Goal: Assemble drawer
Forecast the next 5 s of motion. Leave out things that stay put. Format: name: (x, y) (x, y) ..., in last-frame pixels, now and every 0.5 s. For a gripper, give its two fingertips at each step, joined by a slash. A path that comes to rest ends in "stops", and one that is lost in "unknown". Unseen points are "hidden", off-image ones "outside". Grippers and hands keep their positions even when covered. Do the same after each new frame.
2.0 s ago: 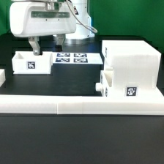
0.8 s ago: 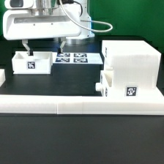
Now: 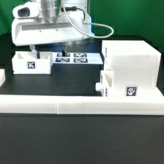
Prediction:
white drawer with knob: (32, 63) (32, 63) (34, 63) (35, 64) (36, 63) (44, 60) (49, 62) (62, 64) (74, 65) (84, 66) (86, 68)
gripper: (40, 59)/(61, 57) (38, 64)/(60, 63) (46, 65)/(53, 64) (49, 65)/(51, 64) (51, 64)/(52, 64) (58, 58)/(60, 58) (59, 59)/(60, 59) (64, 59)/(65, 59) (67, 59)/(67, 59) (74, 62)/(74, 61) (79, 64)/(78, 63)

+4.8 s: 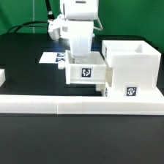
white drawer with knob: (85, 68) (88, 68) (89, 69) (90, 69) (91, 69) (91, 70) (92, 70) (92, 70) (92, 70) (93, 70) (97, 70)
gripper: (77, 63)/(77, 63) (81, 63)/(81, 63) (82, 65)/(82, 64) (84, 65)/(84, 65) (85, 65)/(84, 65) (84, 66)/(84, 65) (84, 66)/(84, 65) (84, 66)/(84, 65) (84, 66)/(84, 66) (86, 67)/(86, 66) (89, 66)/(89, 66)

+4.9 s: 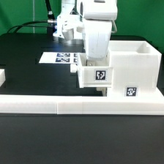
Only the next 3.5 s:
white drawer with knob: (98, 70) (97, 70) (96, 70) (96, 70) (96, 70) (101, 70) (120, 70) (126, 70)
gripper: (89, 66)/(89, 66) (90, 64)/(89, 60) (81, 48)/(80, 41) (64, 45)/(63, 38) (55, 55)/(52, 46) (66, 69)/(62, 58) (90, 69)/(87, 57) (89, 70)/(88, 58)

